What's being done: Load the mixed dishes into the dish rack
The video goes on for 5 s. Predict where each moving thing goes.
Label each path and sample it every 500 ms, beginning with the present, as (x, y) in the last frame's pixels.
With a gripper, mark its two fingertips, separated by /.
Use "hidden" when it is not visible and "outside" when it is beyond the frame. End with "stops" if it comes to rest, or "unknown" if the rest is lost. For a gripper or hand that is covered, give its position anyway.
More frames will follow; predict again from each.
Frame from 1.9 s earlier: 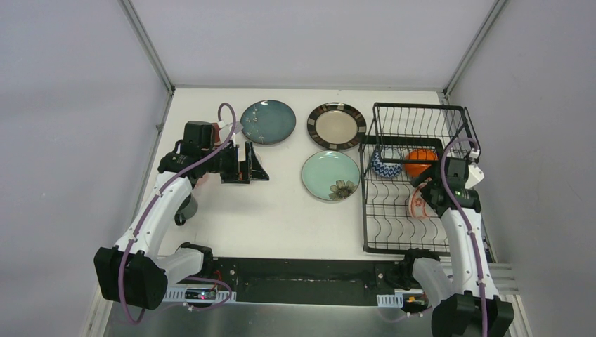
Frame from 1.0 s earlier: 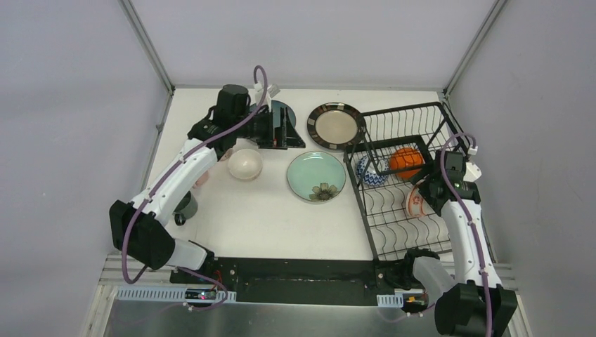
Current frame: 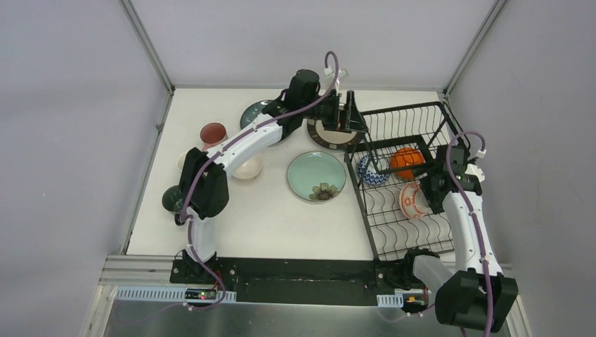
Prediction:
blue and white patterned bowl: (372, 170) (373, 170) (375, 171) (383, 164) (385, 161) (386, 158) (385, 155) stops
orange bowl: (407, 163) (408, 164) (411, 167) (417, 160) (420, 161) (421, 160) (420, 157) stops
white bowl with orange pattern: (414, 200) (413, 210) (412, 212) (415, 204) (414, 203) (412, 202) (411, 198) (410, 195) (410, 195) (408, 195) (415, 185)
left gripper: (368, 130)/(357, 109) (374, 131)/(362, 109) (375, 128)/(363, 108) (384, 112)/(369, 93) (387, 107)/(369, 90) (388, 103)/(369, 88) (385, 100)/(367, 85) (383, 100)/(366, 85) (378, 112)/(363, 94) (347, 137)/(335, 117) (352, 165)/(342, 147)
right gripper: (415, 176)/(421, 191) (416, 178)/(421, 195) (416, 181)/(421, 196) (419, 171)/(427, 189) (418, 175)/(427, 191) (418, 177)/(428, 191) (420, 177)/(432, 187) (421, 175)/(433, 185) (411, 182)/(425, 193) (403, 191)/(411, 205) (414, 183)/(420, 198)

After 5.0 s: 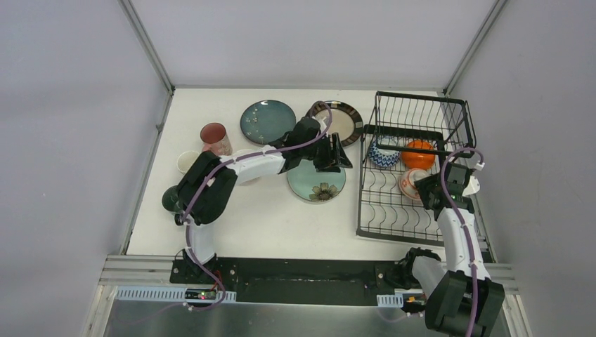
white bowl with orange pattern: (415, 184) (417, 182) (420, 181) (425, 181) hidden hidden hidden (426, 180) stops
plain cream bowl: (245, 165) (245, 165) hidden hidden (245, 165) (244, 166) (242, 167) (244, 169) (251, 169) (258, 170) (264, 170)
left gripper: (353, 168)/(343, 149) (361, 172)/(354, 159) (367, 178)/(359, 165) (376, 183)/(368, 170) (344, 165)/(337, 150) (311, 161)/(306, 148) (280, 167)/(276, 159) (259, 172)/(257, 167) stops
right gripper: (414, 182)/(421, 197) (421, 181)/(426, 196) (423, 173)/(429, 188) (411, 172)/(421, 189) (376, 184)/(390, 196) (357, 190)/(372, 200) (351, 191)/(364, 201) (346, 191)/(359, 202) (345, 190)/(358, 200) stops

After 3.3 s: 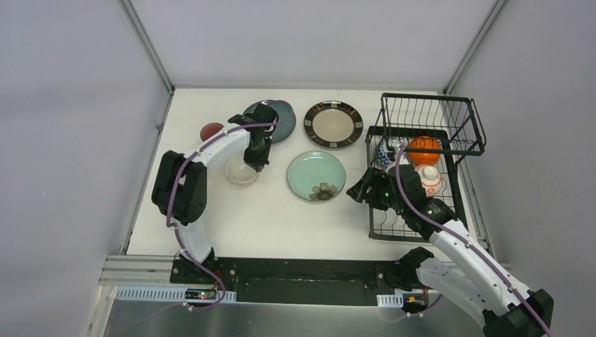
plain cream bowl: (241, 168) (248, 169) (255, 170) (262, 170) (269, 171) (276, 171) (283, 172) (290, 173) (297, 173) (304, 174) (311, 174)
left gripper: (259, 171)/(256, 167) (260, 172)/(257, 166) (262, 173)/(259, 166) (263, 174)/(260, 166) (264, 174)/(261, 166) (266, 175)/(263, 166) (267, 176)/(264, 165) (268, 176)/(265, 165) stops
right gripper: (346, 192)/(359, 202) (345, 190)/(358, 201) (344, 189)/(357, 199) (343, 187)/(355, 198) (342, 186)/(354, 196) (341, 184)/(353, 195) (339, 183)/(351, 194) (338, 181)/(350, 192) (337, 180)/(349, 191) stops

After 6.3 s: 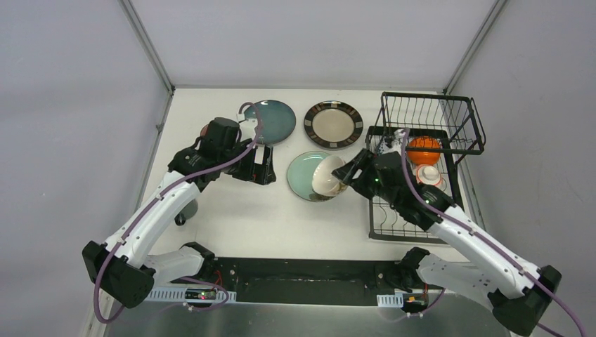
plain cream bowl: (329, 176) (339, 179) (349, 181) (360, 184) (370, 187) (380, 190) (390, 193) (397, 193) (397, 187) (373, 184) (342, 183)
left gripper: (276, 181)/(273, 164) (274, 182)/(272, 165) (273, 184)/(271, 166) (271, 185)/(271, 167) (270, 187)/(270, 168) (269, 188)/(269, 169) (267, 190)/(269, 171) (269, 190)/(269, 171) (278, 189)/(274, 169) (292, 179)/(284, 160) (302, 174)/(293, 155)
right gripper: (332, 173)/(343, 184) (342, 176)/(353, 187) (353, 179)/(363, 189) (363, 182)/(373, 191) (374, 185)/(383, 193) (384, 188)/(393, 195) (395, 191)/(403, 198) (403, 193)/(410, 199) (408, 195)/(412, 200) (386, 193)/(391, 197) (357, 188)/(362, 192)

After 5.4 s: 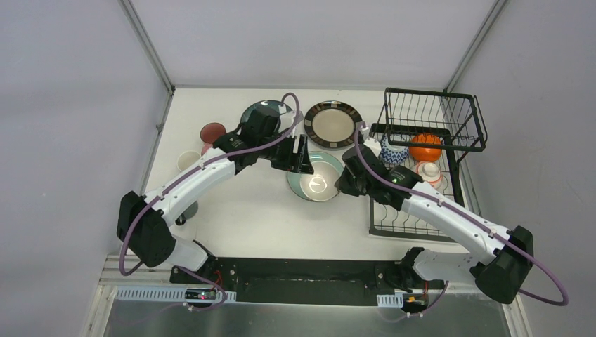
plain cream bowl: (319, 181) (311, 174) (310, 166) (312, 162) (316, 162) (332, 168) (369, 175) hidden hidden hidden hidden
left gripper: (314, 173)/(307, 154) (301, 173)/(298, 165) (301, 169)/(297, 159) (304, 167)/(297, 154) (309, 167)/(299, 151) (309, 171)/(298, 151) (285, 174)/(284, 152) (268, 182)/(274, 158) stops
right gripper: (335, 184)/(339, 189) (325, 173)/(330, 180) (315, 169)/(325, 181) (310, 167)/(324, 181) (311, 167)/(326, 181) (327, 171)/(339, 183) (358, 176)/(364, 188) (371, 170)/(375, 188) (364, 159)/(375, 184) stops

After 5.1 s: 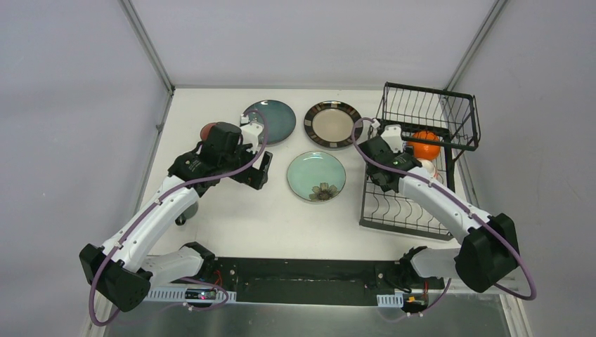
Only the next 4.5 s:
plain cream bowl: hidden hidden (390, 181) (391, 185) (393, 188) (393, 193) (392, 196) (392, 196) (393, 194) hidden
right gripper: (363, 160)/(372, 182) (362, 159)/(373, 183) (358, 165)/(373, 190) (357, 173)/(375, 196) (356, 182)/(378, 202) (354, 189)/(379, 209) (356, 191)/(382, 213) (359, 189)/(384, 210) (361, 183)/(384, 200) (359, 175)/(383, 190)

